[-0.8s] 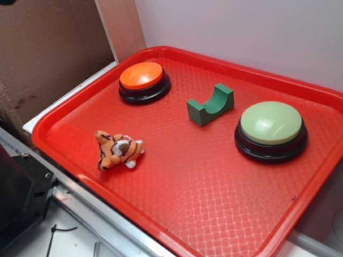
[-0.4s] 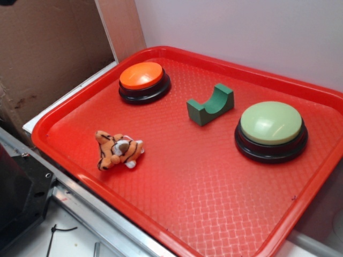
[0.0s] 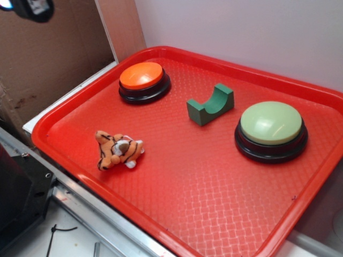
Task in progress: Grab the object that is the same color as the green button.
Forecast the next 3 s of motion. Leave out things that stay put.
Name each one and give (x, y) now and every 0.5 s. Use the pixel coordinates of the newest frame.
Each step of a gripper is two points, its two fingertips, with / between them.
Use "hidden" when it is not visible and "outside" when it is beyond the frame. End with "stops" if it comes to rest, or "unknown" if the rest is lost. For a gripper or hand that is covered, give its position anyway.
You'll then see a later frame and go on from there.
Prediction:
green arch block: (211, 104) (211, 104) (211, 104) (211, 104) (209, 104) (188, 79) (126, 31)
robot's right gripper: (22, 8)/(50, 17) (117, 52)/(151, 65) (175, 90)/(209, 107) (184, 102)/(218, 119) (190, 111)/(216, 125) (165, 89)/(189, 100) (103, 45)/(131, 51)

